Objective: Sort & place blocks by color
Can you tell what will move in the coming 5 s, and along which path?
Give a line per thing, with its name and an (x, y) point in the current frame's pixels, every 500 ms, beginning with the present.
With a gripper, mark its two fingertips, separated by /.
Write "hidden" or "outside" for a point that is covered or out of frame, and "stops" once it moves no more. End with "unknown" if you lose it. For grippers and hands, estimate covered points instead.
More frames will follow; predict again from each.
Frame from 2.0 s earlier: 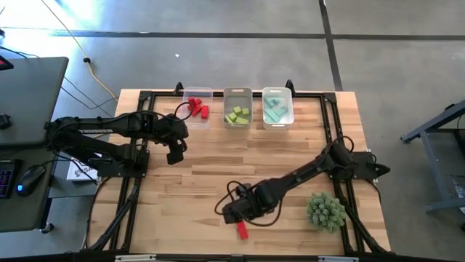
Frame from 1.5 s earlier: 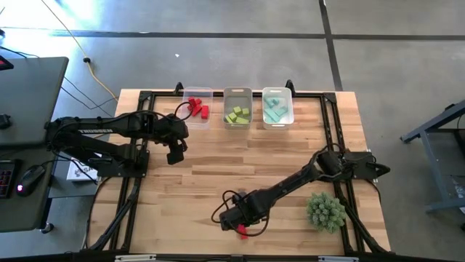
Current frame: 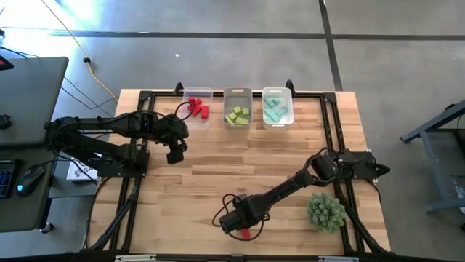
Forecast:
long red block: (243, 230) (233, 215) (225, 197) (223, 161) (218, 121) (212, 104) (207, 86) (203, 79) (202, 79) (200, 75) (199, 73)
robot's left gripper: (186, 138)/(187, 147) (186, 140)/(187, 149) (186, 146)/(187, 155) (189, 131)/(191, 139) (194, 114)/(198, 120) (193, 95)/(200, 100) (200, 92)/(206, 97) (201, 89)/(207, 93) (200, 85)/(206, 90) (191, 79)/(198, 85) (191, 79)/(197, 84)
robot's right gripper: (244, 223)/(248, 222) (232, 215)/(236, 213) (220, 194)/(224, 191) (219, 157)/(223, 154) (213, 112)/(217, 110) (206, 80)/(210, 78) (203, 81)/(207, 79) (199, 83)/(203, 81) (198, 84)/(201, 82) (197, 78)/(201, 76) (196, 75)/(199, 73)

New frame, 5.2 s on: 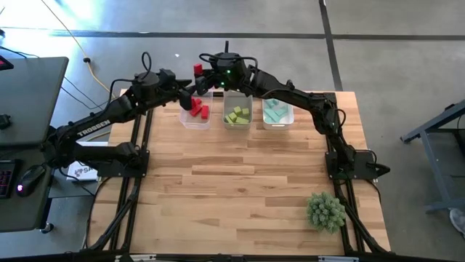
long red block: (198, 73) (196, 74) (194, 75) (191, 77) (188, 81) (194, 92) (196, 103) (195, 114) (195, 120) stops
robot's left gripper: (192, 81)/(198, 85) (195, 80)/(201, 85) (198, 79)/(200, 81) (196, 81)/(197, 81) (189, 85)/(190, 86) (195, 97)/(196, 98) (198, 106)/(199, 107) (198, 107)/(202, 109) (207, 107)/(211, 111) (199, 126)/(201, 131) (192, 141)/(192, 146)
robot's right gripper: (196, 75)/(199, 73) (192, 78)/(195, 76) (192, 79)/(196, 77) (193, 79)/(197, 76) (200, 73)/(203, 70) (217, 70)/(220, 67) (223, 76)/(226, 73) (223, 76)/(226, 73) (220, 87)/(223, 83) (211, 94)/(214, 90) (203, 113)/(206, 109)

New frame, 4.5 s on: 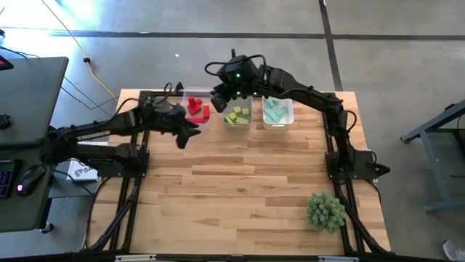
robot's left gripper: (199, 126)/(201, 131) (192, 141)/(192, 146) (186, 148)/(185, 154) (183, 151)/(181, 157) (183, 150)/(181, 156) (184, 146)/(183, 152) stops
robot's right gripper: (211, 94)/(214, 90) (203, 113)/(206, 109) (197, 128)/(199, 123) (198, 130)/(200, 126) (202, 134)/(205, 130) (219, 122)/(222, 118) (252, 111)/(255, 106) (285, 99)/(288, 94) (298, 115)/(300, 111) (297, 137)/(298, 132) (295, 147)/(295, 143)

